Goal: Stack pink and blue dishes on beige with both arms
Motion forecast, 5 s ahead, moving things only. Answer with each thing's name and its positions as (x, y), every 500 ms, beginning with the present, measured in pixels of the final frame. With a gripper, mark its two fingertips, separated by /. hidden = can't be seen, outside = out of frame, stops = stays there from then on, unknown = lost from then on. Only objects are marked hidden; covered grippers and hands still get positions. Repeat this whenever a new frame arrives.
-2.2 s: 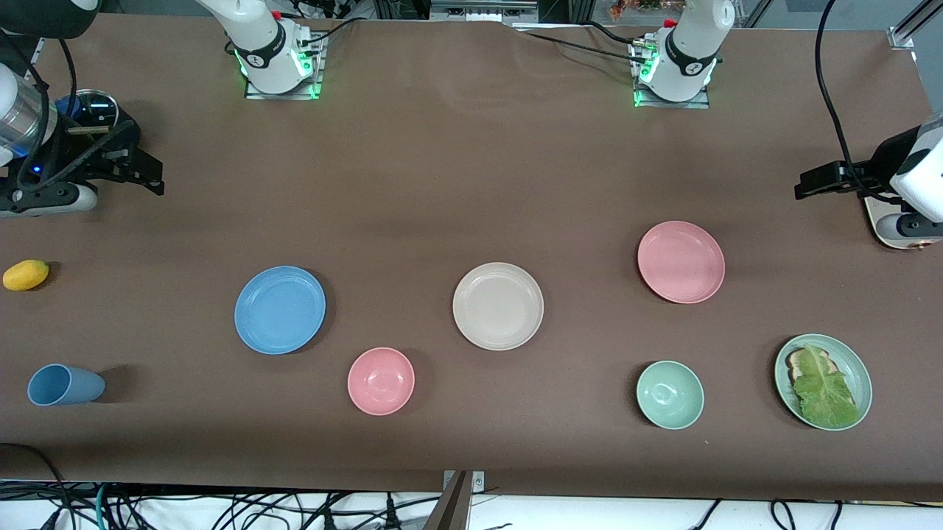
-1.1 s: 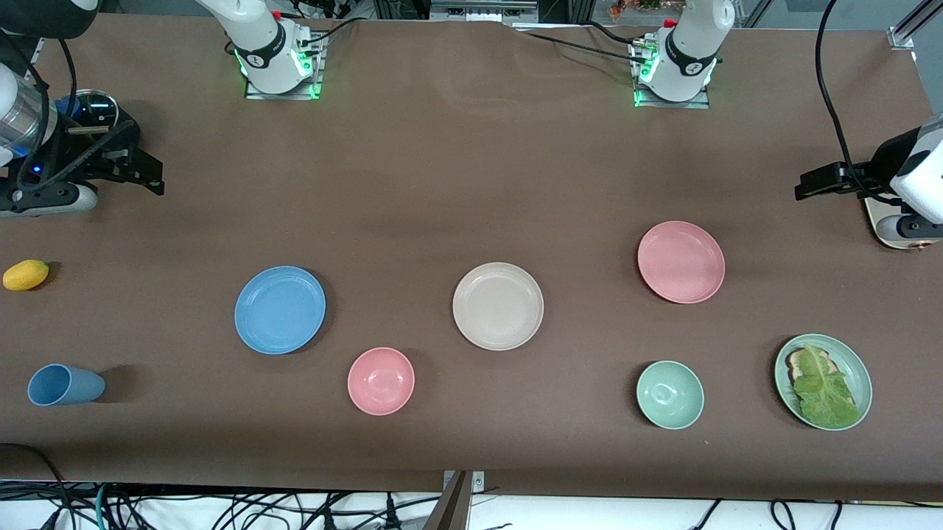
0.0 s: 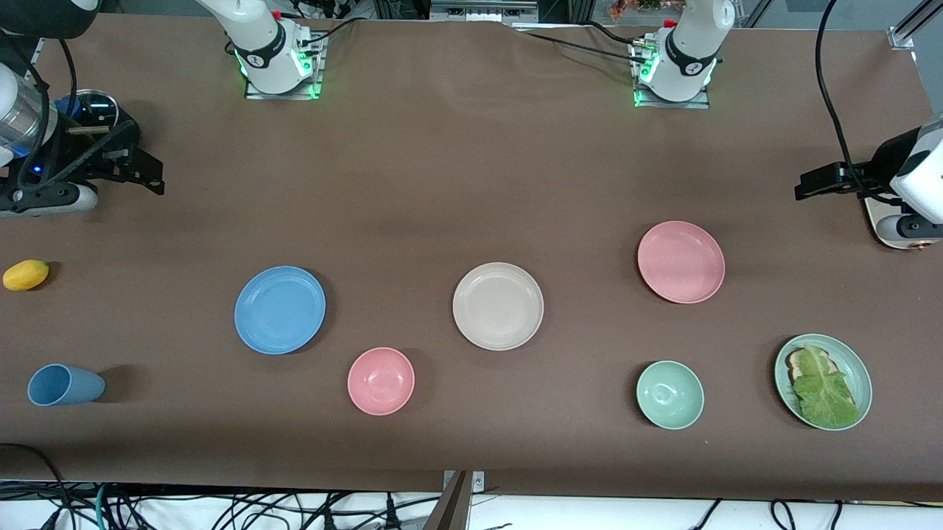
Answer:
robot's left gripper: (798, 193)/(855, 192) (798, 193)/(855, 192) (798, 193)/(855, 192) (794, 197)/(849, 196) (762, 237)/(810, 236) (721, 265)/(764, 264) (718, 283)/(758, 281) (711, 278)/(748, 280) (718, 258)/(752, 263) (711, 257)/(744, 261) (702, 259)/(732, 265)

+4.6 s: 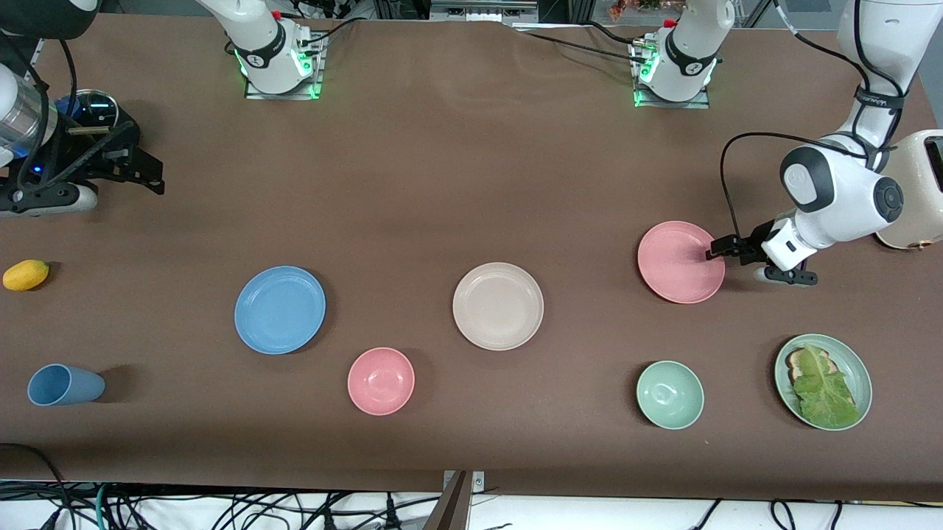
pink plate: (681, 262) (677, 261) (674, 261) (666, 264) (654, 269) (619, 274) (554, 279) (523, 284) (513, 292) (504, 299) (498, 305)
robot's left gripper: (708, 257)/(740, 262) (702, 259)/(732, 265) (704, 263)/(719, 267) (709, 265)/(710, 265) (709, 273)/(711, 273) (663, 282)/(665, 283) (591, 281)/(593, 281) (557, 285)/(559, 286) (548, 297)/(550, 297) (546, 305)/(559, 305) (548, 306)/(575, 307)
robot's right gripper: (98, 194)/(159, 190) (98, 194)/(159, 190) (98, 198)/(159, 193) (90, 229)/(147, 228) (139, 264)/(188, 263) (173, 284)/(218, 282) (210, 293)/(250, 291) (217, 300)/(254, 297) (223, 304)/(253, 301) (233, 304)/(248, 303) (238, 306)/(241, 305)

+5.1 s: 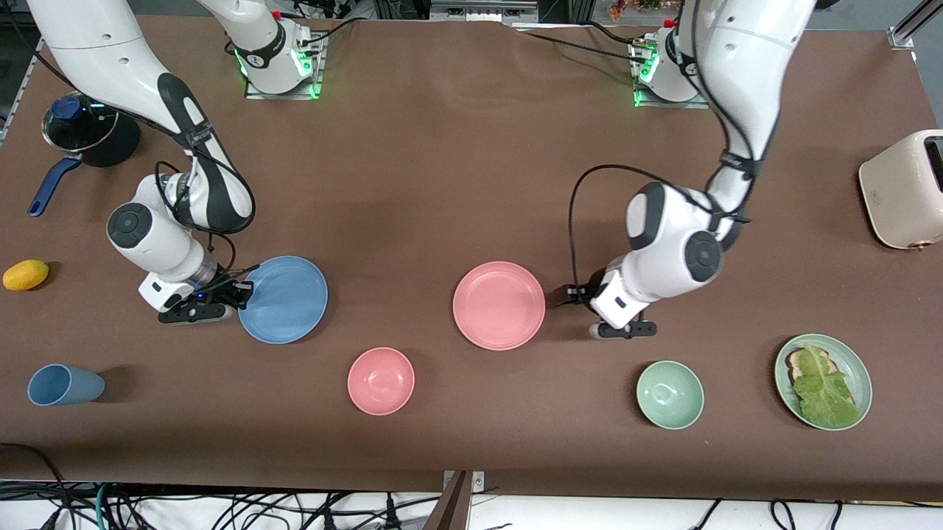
blue plate: (281, 300) (279, 307) (327, 303) (413, 294) (480, 288) (495, 293) (498, 301) stops
robot's left gripper: (553, 303)/(582, 303) (637, 272)/(675, 273) (695, 265)/(741, 266) (776, 267)/(825, 265) (808, 238)/(863, 237) (810, 213)/(867, 214) (800, 206)/(857, 207) (769, 201)/(825, 205) stops
robot's right gripper: (238, 306)/(241, 306) (227, 312)/(229, 312) (275, 310)/(277, 310) (376, 290)/(378, 290) (437, 280)/(439, 280) (452, 282)/(454, 283) (460, 292)/(461, 293) (455, 297)/(457, 297) (448, 296)/(461, 299) (414, 295)/(448, 304) (330, 305)/(376, 309)

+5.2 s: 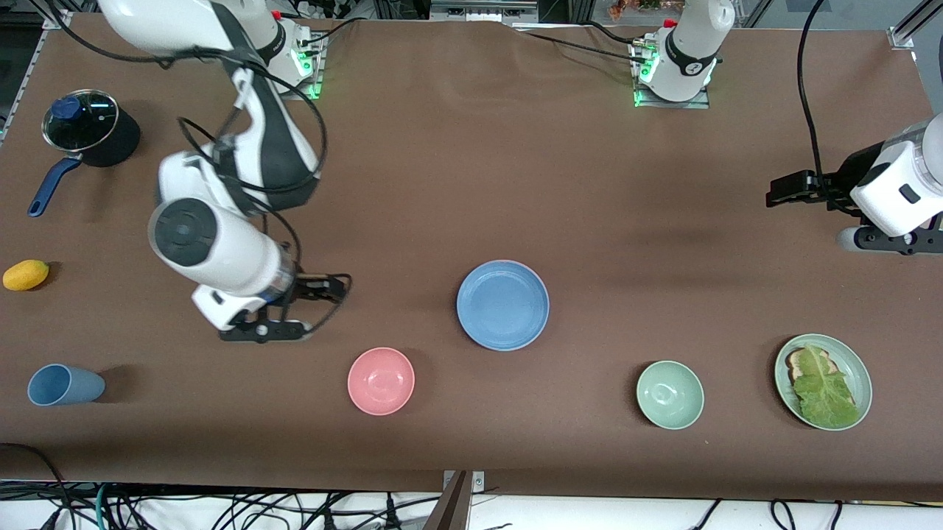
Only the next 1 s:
robot's right gripper: (285, 299)/(334, 298) (224, 237)/(276, 234) (166, 178)/(222, 174)

